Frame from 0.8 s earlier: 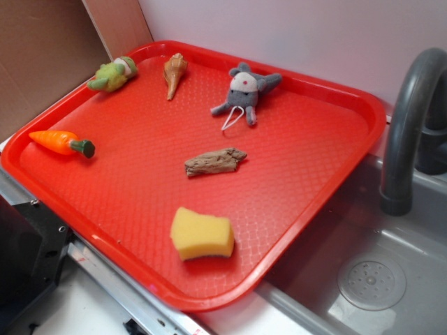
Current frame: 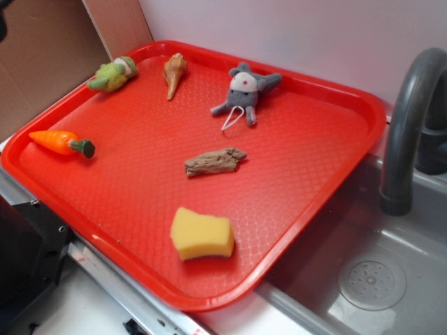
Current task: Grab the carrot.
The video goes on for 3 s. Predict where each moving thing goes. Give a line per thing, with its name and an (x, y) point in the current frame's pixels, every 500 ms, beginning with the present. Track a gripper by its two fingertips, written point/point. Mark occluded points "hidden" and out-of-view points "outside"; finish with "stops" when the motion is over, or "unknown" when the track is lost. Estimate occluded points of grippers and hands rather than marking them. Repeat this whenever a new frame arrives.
robot's right gripper: outside/(6, 28) outside/(13, 34) (38, 49)/(12, 85) (58, 86)/(29, 120) (73, 112)/(43, 143) (80, 130)/(51, 158) (70, 125)/(57, 150)

